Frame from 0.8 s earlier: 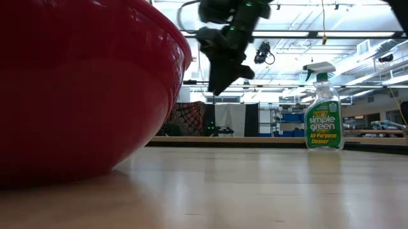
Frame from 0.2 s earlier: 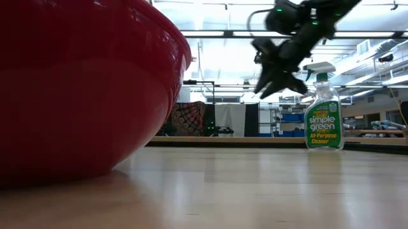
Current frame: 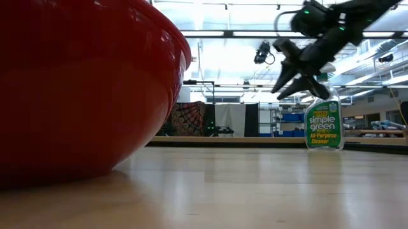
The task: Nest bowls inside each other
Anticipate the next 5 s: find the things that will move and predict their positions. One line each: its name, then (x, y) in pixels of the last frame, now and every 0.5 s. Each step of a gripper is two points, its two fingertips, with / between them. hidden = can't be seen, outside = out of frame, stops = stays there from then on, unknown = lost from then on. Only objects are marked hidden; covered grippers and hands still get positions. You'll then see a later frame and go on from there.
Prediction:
robot's left gripper: (89, 64)/(91, 51) (100, 71)/(100, 56) (103, 62)/(101, 46) (103, 55)/(100, 38) (103, 55)/(100, 38) (103, 57)/(101, 40) (103, 57)/(101, 41) (103, 57)/(101, 41) (103, 57)/(101, 41) (103, 65)/(101, 50) (103, 65)/(101, 49)
robot's right gripper: (270, 93)/(275, 99) (280, 73)/(283, 80) (294, 65)/(294, 72) (307, 51)/(306, 57) (319, 39)/(319, 42) (322, 39)/(322, 40) (311, 64)/(311, 66) (309, 42)/(308, 44) (306, 17)/(306, 18) (294, 41)/(294, 41) (311, 4)/(311, 4)

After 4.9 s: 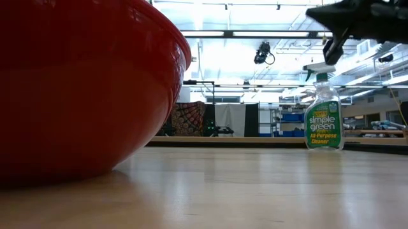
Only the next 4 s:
robot's left gripper: (103, 65)/(101, 49) (103, 59)/(101, 44) (103, 55)/(101, 41) (104, 74)/(103, 66) stops
robot's right gripper: (305, 15)/(305, 15) outside outside (328, 63)/(327, 63) (328, 70)/(327, 71) stops

